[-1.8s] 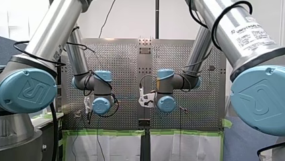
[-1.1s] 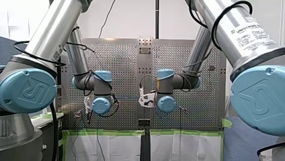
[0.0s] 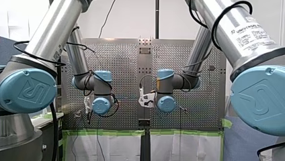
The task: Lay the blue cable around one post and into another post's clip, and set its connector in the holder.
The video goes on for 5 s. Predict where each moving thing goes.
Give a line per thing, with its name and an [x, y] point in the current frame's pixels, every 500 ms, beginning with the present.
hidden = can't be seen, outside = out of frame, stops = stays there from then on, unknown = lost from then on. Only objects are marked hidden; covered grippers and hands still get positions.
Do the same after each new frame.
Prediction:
thin blue cable: [110, 100] [110, 100] [110, 100] [110, 101] [110, 101] [110, 101] [108, 102] [105, 95] [102, 88] [99, 80] [95, 72]
robot's left gripper: [112, 98] [112, 98] [112, 98] [113, 100] [113, 100] [113, 100] [111, 100] [106, 94] [108, 84] [105, 71] [102, 56]
robot's right gripper: [154, 95] [154, 95] [154, 96] [155, 99] [155, 99] [155, 99] [152, 99] [158, 88] [155, 78] [149, 71] [145, 63]

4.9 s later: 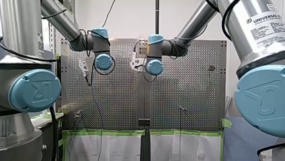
thin blue cable: [95, 72] [93, 68] [91, 64] [88, 60] [85, 57] [81, 54] [78, 52] [76, 53] [76, 54] [77, 57] [78, 60]
robot's left gripper: [102, 60] [99, 44] [95, 35] [92, 30] [89, 32] [84, 31] [79, 34] [72, 38] [66, 45] [74, 48] [77, 50]
robot's right gripper: [146, 64] [141, 56] [138, 48] [135, 41] [132, 32] [131, 32] [127, 35] [126, 31] [125, 35] [126, 37] [126, 45]

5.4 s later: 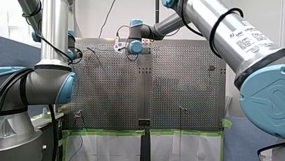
thin blue cable: [78, 62] [79, 64] [80, 65] [81, 66] [85, 66] [89, 66] [97, 65] [104, 66] [110, 70] [115, 73] [119, 76]
robot's left gripper: [80, 54] [83, 56] [83, 58] [84, 59] [85, 63] [85, 63] [86, 64] stops
robot's right gripper: [127, 50] [128, 55] [129, 61] [133, 67] [140, 74] [151, 81] [160, 92] [172, 110] [185, 121] [195, 127] [203, 132]

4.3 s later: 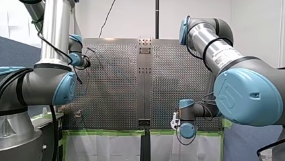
thin blue cable: [114, 72] [118, 75] [121, 77] [123, 78] [123, 80] [122, 81] [121, 81] stops
robot's left gripper: [88, 64] [88, 64] [88, 64] [88, 64] [88, 64] [88, 64] [88, 65] [88, 74] [85, 76] [84, 82] [83, 85]
robot's right gripper: [191, 125] [200, 130] [209, 127] [219, 121] [216, 118] [213, 116] [211, 116] [211, 117] stops

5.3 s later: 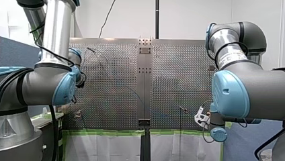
robot's left gripper: [80, 85] [74, 79] [74, 62] [73, 46] [77, 27] [81, 19] [85, 36] [87, 38] [87, 37] [84, 38] [77, 38]
robot's right gripper: [208, 117] [208, 117] [206, 117] [205, 117] [204, 117] stops

